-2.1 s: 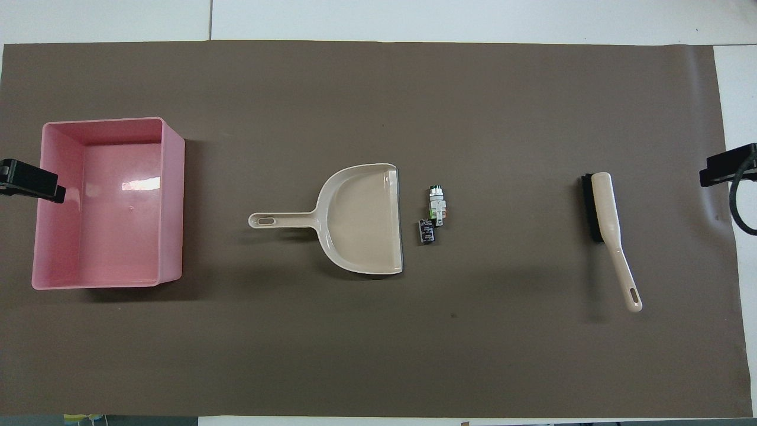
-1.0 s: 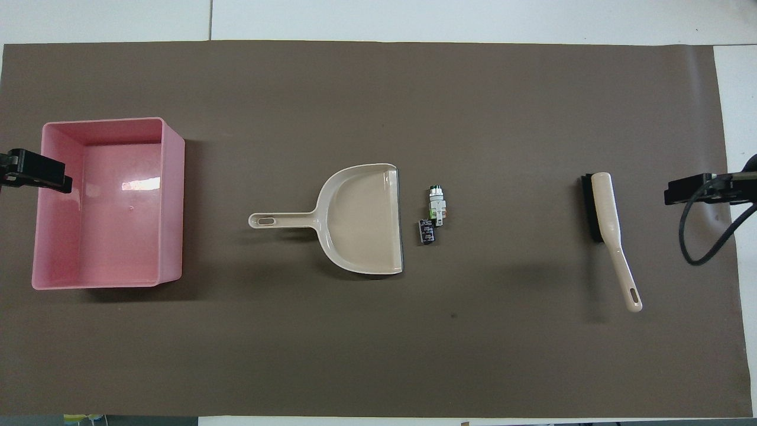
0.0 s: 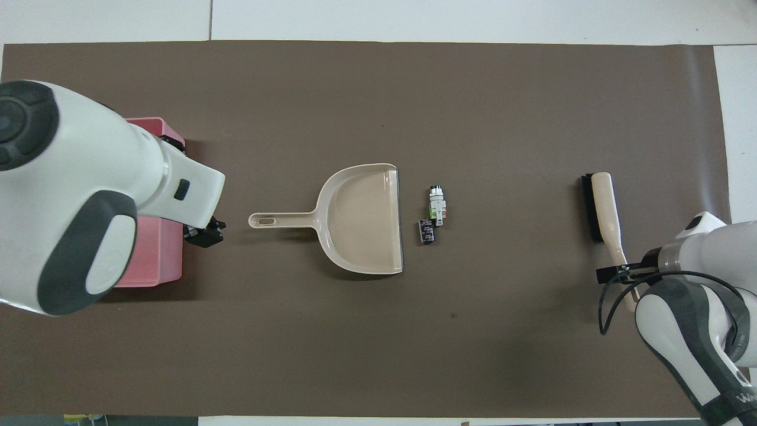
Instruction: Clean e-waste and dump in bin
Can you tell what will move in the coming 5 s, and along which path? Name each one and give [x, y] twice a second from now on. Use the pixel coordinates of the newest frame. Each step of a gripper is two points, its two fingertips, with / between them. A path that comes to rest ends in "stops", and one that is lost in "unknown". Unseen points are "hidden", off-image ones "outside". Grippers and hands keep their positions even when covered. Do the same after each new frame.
beige hand brush with black bristles: [610, 235] [610, 235] [611, 235] [613, 235] [602, 220] [555, 201] [507, 213] [489, 229] [472, 241] [426, 261] [387, 268]
white push-button switch: [438, 205] [438, 205] [438, 205] [438, 205] [438, 205] [438, 205] [438, 205] [438, 205] [427, 208] [405, 215] hidden
black capacitor: [427, 232] [427, 232] [427, 232] [427, 232] [427, 232] [427, 232] [427, 232] [427, 232] [420, 236] [393, 253] [361, 270]
robot's left gripper: [215, 222]/[193, 171] [281, 241]/[270, 194] [296, 241]/[288, 197] [303, 244]/[294, 202] [297, 228]/[295, 210] [290, 221]/[288, 206] [283, 222]/[281, 207] [290, 234]/[289, 219] stops
robot's right gripper: [646, 274]/[602, 277] [642, 276]/[605, 278] [635, 276]/[608, 278] [626, 277]/[614, 277] [619, 257]/[606, 258] [578, 238]/[565, 241] [525, 252]/[514, 256] [512, 265]/[500, 270] [503, 276]/[491, 281] [443, 302]/[432, 307] [400, 308]/[389, 311]

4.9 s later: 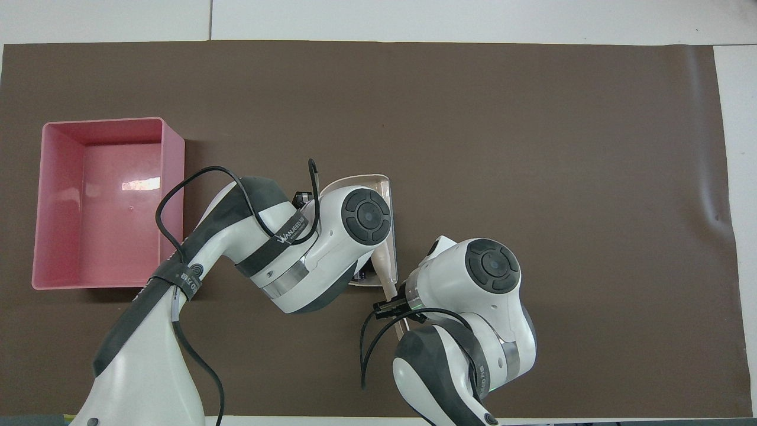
beige dustpan: [338, 230] [339, 226] [328, 217] [283, 196] [181, 169] [81, 167] [50, 186] [49, 198] [55, 206] [64, 204] [156, 205]
beige hand brush with black bristles: [387, 270] [398, 259] [472, 231] [567, 219] [621, 222] [629, 226] [618, 230] [615, 233] stops
white push-button switch: hidden hidden hidden [283, 200] [181, 179] [81, 181] [51, 193] [67, 199] [134, 199] [156, 189] hidden
black capacitor: [361, 271] [363, 265] [363, 253] [294, 233] [198, 212] [103, 212] [77, 224] hidden [155, 229] [141, 237] hidden
robot's left gripper: [290, 237]/[290, 222] [293, 231]/[292, 216] [279, 224]/[278, 209] [229, 203]/[228, 187] [117, 186]/[113, 168] [12, 200]/[5, 183] outside outside outside outside [40, 193]/[42, 173]
robot's right gripper: [402, 309]/[391, 312] [412, 302]/[401, 305] [489, 278]/[477, 280] [586, 265]/[572, 266] [642, 263]/[628, 263] [641, 268]/[628, 268] [632, 273]/[620, 273] [629, 275]/[617, 275] [632, 275]/[615, 275] [662, 251]/[615, 254] [712, 200]/[656, 204]

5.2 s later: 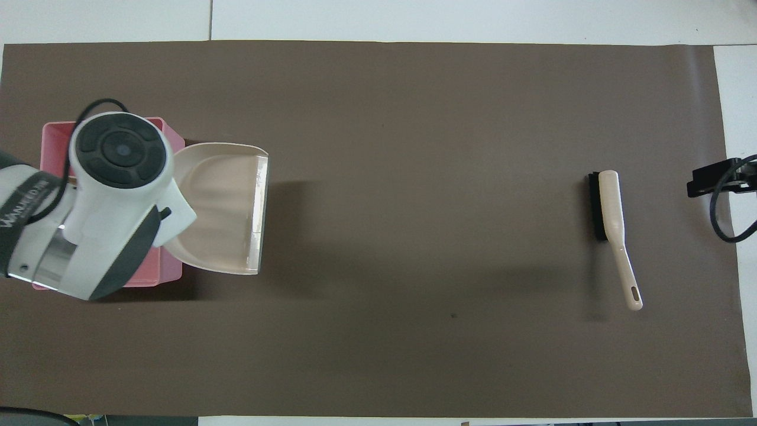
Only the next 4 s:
beige dustpan: [199, 206] [294, 225] [328, 225] [338, 222] stops
robot's left gripper: [119, 201]/[122, 183] [238, 226]/[239, 210] [283, 226]/[283, 211] [291, 225]/[291, 209] [284, 223]/[283, 199] [239, 236]/[208, 197] [176, 207]/[123, 196] [99, 185]/[39, 188] [55, 168]/outside
robot's right gripper: outside/[694, 189] [753, 190]/[686, 184] [745, 180]/[678, 175] [752, 179]/[685, 173] [751, 172]/[684, 166] [749, 172]/[683, 165] [741, 163]/[674, 161] stops

